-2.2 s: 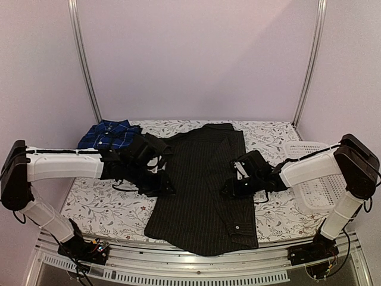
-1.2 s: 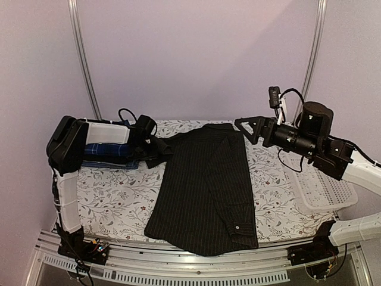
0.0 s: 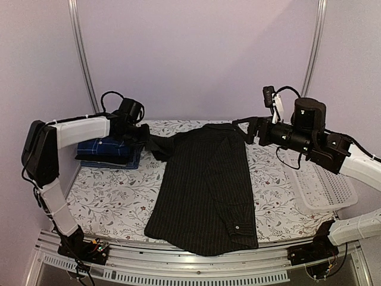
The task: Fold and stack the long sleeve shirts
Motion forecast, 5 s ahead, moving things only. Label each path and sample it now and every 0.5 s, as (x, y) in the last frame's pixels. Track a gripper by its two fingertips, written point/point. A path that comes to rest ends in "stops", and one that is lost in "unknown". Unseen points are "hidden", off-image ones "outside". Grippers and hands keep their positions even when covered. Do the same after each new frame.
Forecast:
robot's left gripper: (146, 140)/(146, 140) (177, 147)/(177, 147) (187, 152)/(187, 152) (198, 179)/(198, 179) (212, 204)/(212, 204) (214, 205)/(214, 205) (214, 205)/(214, 205) (217, 203)/(217, 203) (207, 192)/(211, 196) (162, 185)/(171, 186) (141, 215)/(150, 215)
robot's right gripper: (233, 123)/(251, 122) (223, 140)/(241, 136) (204, 157)/(222, 150) (212, 151)/(231, 148) (226, 161)/(245, 161) (223, 183)/(235, 183) (214, 197)/(226, 198) (213, 196)/(221, 198) (217, 175)/(217, 176) (238, 124)/(238, 124) (261, 112)/(262, 112)

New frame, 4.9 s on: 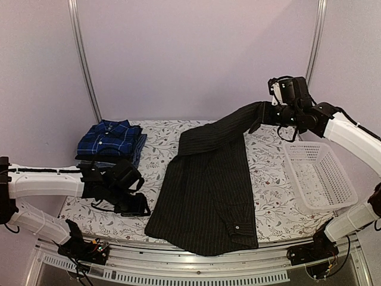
black pinstriped long sleeve shirt: (208, 188) (211, 186) (214, 184) (217, 182) (219, 181) (221, 181) (216, 187) (212, 189) (209, 188) (207, 184) (207, 180)
robot's left gripper: (141, 214)/(150, 214) (146, 222)/(152, 222) (149, 229)/(149, 229) (170, 213)/(170, 213) (192, 225)/(192, 225) (175, 214)/(175, 214) (149, 216)/(149, 216) (158, 216)/(158, 216) (154, 197)/(154, 197) (153, 203)/(153, 203) (158, 208)/(158, 208)
robot's right gripper: (260, 113)/(260, 113) (261, 110)/(261, 110) (257, 98)/(257, 98) (258, 71)/(259, 71) (268, 75)/(268, 75) (266, 58)/(266, 58) (246, 72)/(246, 72) (233, 156)/(234, 156) (221, 164)/(221, 164) (214, 127)/(215, 127) (183, 74)/(183, 74)

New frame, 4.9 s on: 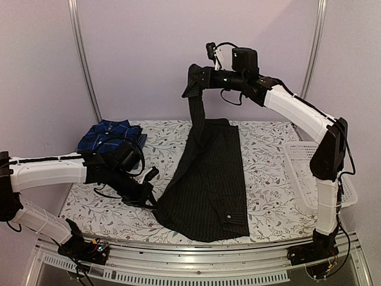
black pinstriped long sleeve shirt: (207, 181) (206, 174) (209, 173) (211, 173) (213, 173) (213, 171) (214, 172) (215, 174) (216, 177) (217, 181) (216, 184)
robot's left gripper: (158, 208)/(158, 208) (159, 207)/(160, 207) (171, 215)/(171, 215) (188, 219)/(189, 219) (196, 213)/(197, 213) (191, 215)/(191, 215) (200, 210)/(200, 210) (205, 215)/(205, 215) (208, 222)/(208, 222) (210, 222)/(211, 222) (205, 223)/(212, 225)
robot's right gripper: (190, 76)/(190, 76) (163, 57)/(163, 57) (177, 76)/(177, 76) (188, 68)/(188, 68) (195, 65)/(196, 65) (196, 54)/(196, 54) (197, 59)/(197, 59) (201, 63)/(201, 63) (209, 60)/(209, 60) (210, 95)/(210, 95) (201, 147)/(201, 147)

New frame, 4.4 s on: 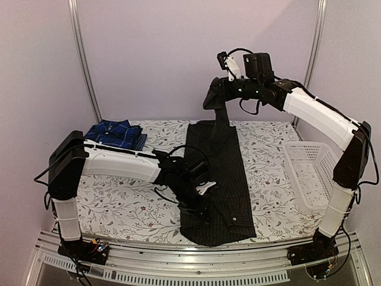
black pinstriped long sleeve shirt: (217, 181) (216, 183) (215, 186) (212, 185) (210, 183) stops
robot's left gripper: (210, 222)/(210, 222) (207, 223)/(213, 224) (187, 222)/(194, 223) (193, 230)/(199, 231) (187, 226)/(195, 229) (177, 226)/(188, 230) (168, 229)/(182, 232) (161, 218)/(172, 220) (156, 214)/(167, 216) (163, 206)/(168, 206) (164, 228)/(166, 228)
robot's right gripper: (211, 88)/(211, 88) (202, 142)/(202, 142) (194, 172)/(194, 171) (188, 174)/(188, 174) (189, 167)/(189, 167) stops

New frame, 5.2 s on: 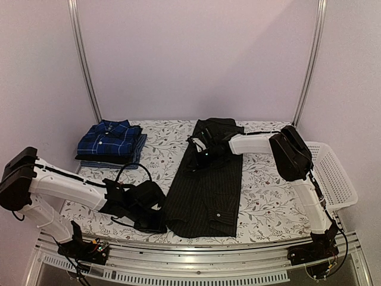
robot's left gripper: (164, 231)/(167, 231) (161, 204)/(168, 203) (168, 208)/(172, 208) (168, 221)/(173, 221) (164, 203)/(174, 202) (170, 195)/(180, 194) (182, 145)/(190, 143) (187, 142)/(193, 141) (193, 142)/(193, 142) (194, 140)/(194, 140) (195, 144)/(195, 144)
robot's right gripper: (189, 167)/(189, 167) (194, 164)/(194, 164) (203, 132)/(203, 132) (209, 130)/(209, 130) (196, 202)/(202, 198) (217, 152)/(228, 151) (207, 150)/(216, 150) (203, 148)/(210, 148) (206, 149)/(206, 149) (219, 155)/(219, 155) (231, 156)/(231, 156)

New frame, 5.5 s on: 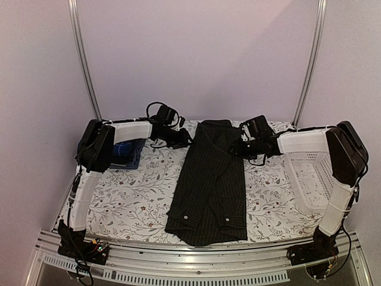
black pinstriped long sleeve shirt: (211, 188) (211, 188) (212, 189) (213, 194) (212, 201) (212, 201) (212, 201) (212, 201) (210, 200) stops
robot's left gripper: (187, 145)/(193, 143) (170, 170)/(178, 167) (171, 214)/(178, 213) (179, 231)/(179, 231) (174, 236)/(183, 235) (174, 147)/(181, 145) (182, 139)/(188, 138) (184, 142)/(185, 141) (176, 144)/(176, 144) (167, 141)/(173, 139) (177, 126)/(185, 123)
robot's right gripper: (228, 151)/(236, 153) (234, 176)/(243, 176) (241, 218)/(250, 218) (245, 228)/(247, 228) (247, 208)/(254, 208) (216, 142)/(226, 142) (207, 138)/(216, 137) (202, 142)/(212, 140) (198, 148)/(210, 145) (202, 157)/(213, 154) (207, 154)/(218, 152)

